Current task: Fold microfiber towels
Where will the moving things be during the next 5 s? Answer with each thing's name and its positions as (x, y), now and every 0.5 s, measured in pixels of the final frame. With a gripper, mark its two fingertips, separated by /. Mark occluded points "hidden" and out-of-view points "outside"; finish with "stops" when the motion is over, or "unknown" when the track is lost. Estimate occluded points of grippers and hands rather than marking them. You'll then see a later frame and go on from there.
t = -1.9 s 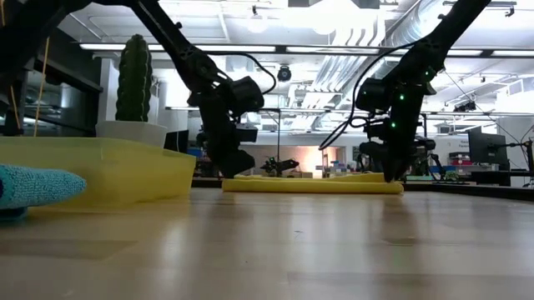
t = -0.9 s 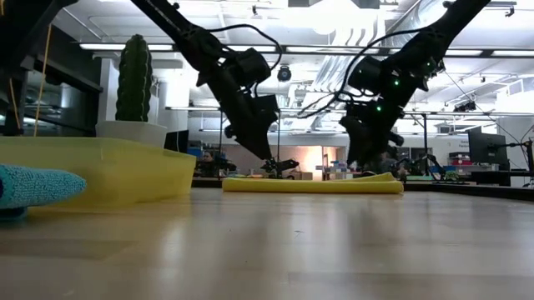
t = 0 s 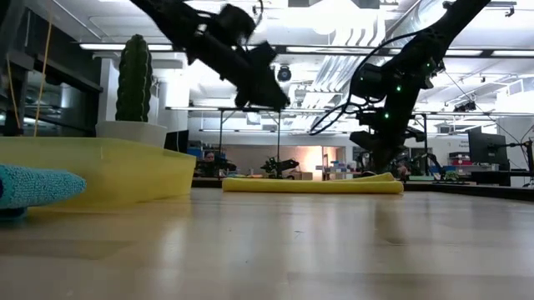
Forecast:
yellow microfiber towel: (313, 185) (313, 185) (317, 186) (339, 187) (361, 188) (368, 188) (369, 188) (370, 188) (370, 188) (354, 188) (349, 188)
robot's left gripper: (285, 104)/(290, 100) (256, 56)/(261, 49) (256, 42)/(260, 35) (247, 74)/(253, 71) (267, 141)/(274, 142) (273, 154)/(280, 157) (269, 150)/(270, 150) (280, 171)/(280, 171) (275, 178)/(275, 178) (258, 186)/(258, 186) (255, 186)/(255, 186)
robot's right gripper: (378, 170)/(379, 169) (379, 180)/(379, 180) (392, 191)/(392, 191) (436, 194)/(436, 194) (444, 196)/(444, 196) (451, 197)/(451, 197) (437, 177)/(437, 177) (426, 177)/(426, 177) (436, 190)/(436, 190) (427, 194)/(427, 194) (413, 183)/(413, 183)

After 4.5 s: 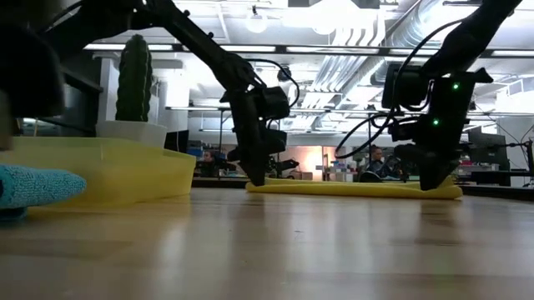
yellow microfiber towel: (354, 188) (349, 188) (346, 187) (346, 187) (348, 188) (349, 188) (348, 188) (348, 188) (349, 188) (355, 184) (361, 179)
robot's left gripper: (258, 186)/(258, 186) (255, 186)/(255, 186) (260, 172)/(260, 172) (248, 153)/(248, 153) (241, 165)/(241, 165) (238, 179)/(238, 179) (240, 178)/(240, 178) (241, 184)/(241, 184) (242, 186)/(242, 186) (243, 187)/(243, 187) (252, 187)/(252, 187)
robot's right gripper: (427, 194)/(427, 194) (413, 183)/(413, 183) (433, 158)/(434, 158) (434, 174)/(451, 174) (421, 199)/(440, 199) (422, 191)/(439, 192) (421, 190)/(436, 191) (421, 190)/(435, 191) (425, 191)/(442, 193) (430, 191)/(433, 191) (435, 164)/(435, 164)

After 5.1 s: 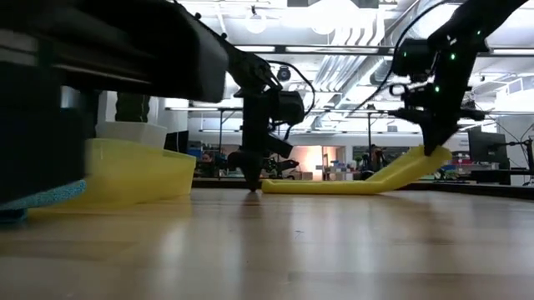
yellow microfiber towel: (362, 178) (360, 176) (359, 175) (350, 172) (344, 169) (353, 164) (363, 159) (363, 160) (360, 162) stops
robot's left gripper: (253, 187)/(253, 187) (265, 181)/(265, 181) (279, 161)/(279, 161) (278, 129)/(278, 129) (291, 155)/(291, 155) (274, 161)/(274, 161) (293, 155)/(293, 155) (307, 151)/(307, 151) (309, 130)/(309, 130) (312, 144)/(312, 144) (306, 155)/(306, 155)
robot's right gripper: (429, 155)/(429, 155) (416, 145)/(416, 145) (413, 144)/(413, 144) (394, 137)/(394, 137) (372, 125)/(372, 125) (342, 132)/(342, 132) (394, 118)/(394, 118) (414, 105)/(414, 105) (370, 139)/(370, 139) (384, 125)/(384, 125) (383, 132)/(383, 132)

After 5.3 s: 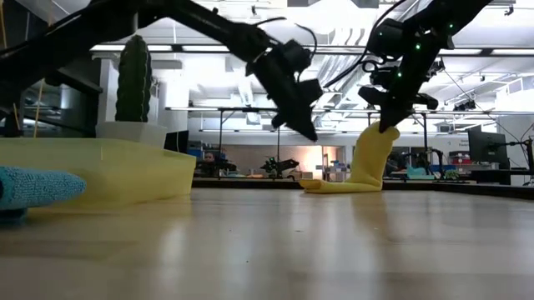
yellow microfiber towel: (360, 166) (361, 167) (362, 167) (360, 166) (359, 165) (358, 166) (357, 166) (360, 167) (365, 168) (367, 168) (349, 169)
robot's left gripper: (315, 136)/(315, 136) (353, 118)/(353, 118) (344, 161)/(344, 161) (351, 143)/(351, 143) (300, 153)/(300, 153) (301, 171)/(301, 171) (297, 177)/(297, 177) (276, 188)/(276, 188) (273, 176)/(273, 176) (304, 179)/(304, 179) (256, 191)/(256, 191)
robot's right gripper: (383, 132)/(383, 132) (380, 133)/(380, 133) (380, 133)/(380, 133) (379, 123)/(379, 123) (381, 127)/(381, 127) (380, 127)/(380, 127) (378, 128)/(379, 128) (378, 129)/(378, 129) (409, 138)/(409, 138) (405, 138)/(405, 138) (396, 136)/(396, 136)

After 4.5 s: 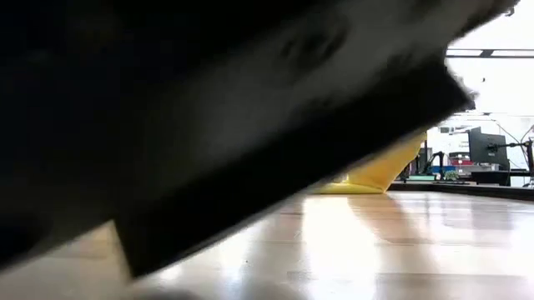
yellow microfiber towel: (367, 168) (349, 169) (345, 173) (352, 180) (361, 186) (370, 187) (374, 185) (355, 181) (340, 179) (334, 178) (324, 176)
robot's left gripper: (304, 179)/(304, 179) (256, 191)/(256, 191) (262, 195)/(262, 195) (271, 180)/(271, 180) (264, 188)/(264, 188) (264, 188)/(264, 188) (259, 184)/(258, 184) (258, 147)/(258, 147) (226, 170)/(226, 170) (226, 186)/(226, 186) (231, 190)/(231, 190)
robot's right gripper: (405, 138)/(405, 138) (396, 136)/(396, 136) (400, 142)/(400, 142) (418, 166)/(418, 166) (434, 171)/(434, 171) (475, 190)/(475, 190) (453, 163)/(453, 163) (434, 159)/(434, 159) (402, 149)/(402, 149) (400, 148)/(400, 148) (371, 131)/(371, 132)

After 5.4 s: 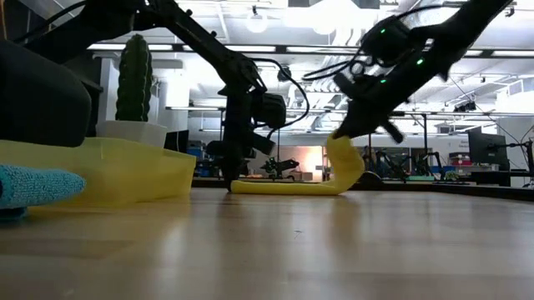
yellow microfiber towel: (310, 176) (302, 179) (292, 180) (282, 180) (284, 181) (286, 182) (287, 183) (288, 184) (284, 185) stops
robot's left gripper: (231, 191)/(231, 191) (232, 191)/(232, 191) (231, 191)/(231, 191) (231, 191)/(231, 191) (235, 175)/(235, 175) (258, 138)/(258, 138) (269, 160)/(269, 160) (258, 188)/(258, 188) (254, 154)/(254, 154) (259, 156)/(257, 159) (261, 163)/(255, 169)
robot's right gripper: (335, 139)/(335, 139) (301, 156)/(301, 156) (268, 160)/(268, 160) (260, 156)/(265, 162) (255, 150)/(265, 160) (282, 159)/(292, 161) (305, 178)/(309, 178) (308, 179)/(310, 178) (317, 133)/(320, 133) (317, 110)/(319, 110) (316, 108)/(319, 109)

